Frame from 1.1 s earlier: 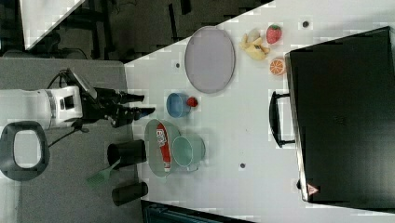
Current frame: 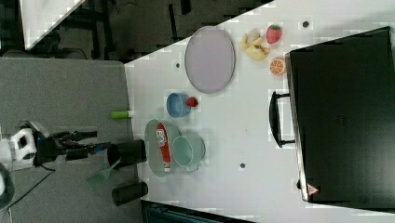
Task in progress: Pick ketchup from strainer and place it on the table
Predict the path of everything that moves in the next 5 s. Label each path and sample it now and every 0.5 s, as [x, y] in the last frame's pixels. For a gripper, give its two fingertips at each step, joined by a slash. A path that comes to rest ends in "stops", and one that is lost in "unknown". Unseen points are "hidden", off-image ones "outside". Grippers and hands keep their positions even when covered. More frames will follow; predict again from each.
red ketchup bottle: [164, 145] [164, 145] [164, 145] [164, 145] [164, 145] [164, 145] [161, 145] [145, 146] [128, 145] [148, 126] [168, 108]
black robot gripper: [97, 134]/[110, 145] [104, 151]/[115, 155] [120, 159]/[129, 158] [145, 151]/[153, 150] [159, 148]/[166, 147] [163, 147]/[169, 147] [162, 148]/[168, 147] [147, 150]/[154, 149] [130, 150]/[138, 149] [151, 132]/[159, 131] [171, 115]/[180, 113]

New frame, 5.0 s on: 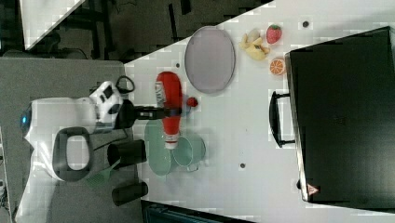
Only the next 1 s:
red ketchup bottle: [169, 107] [195, 117] [219, 127]
black robot gripper: [173, 113]/[181, 111] [198, 123]/[206, 122] [221, 131]/[229, 132]

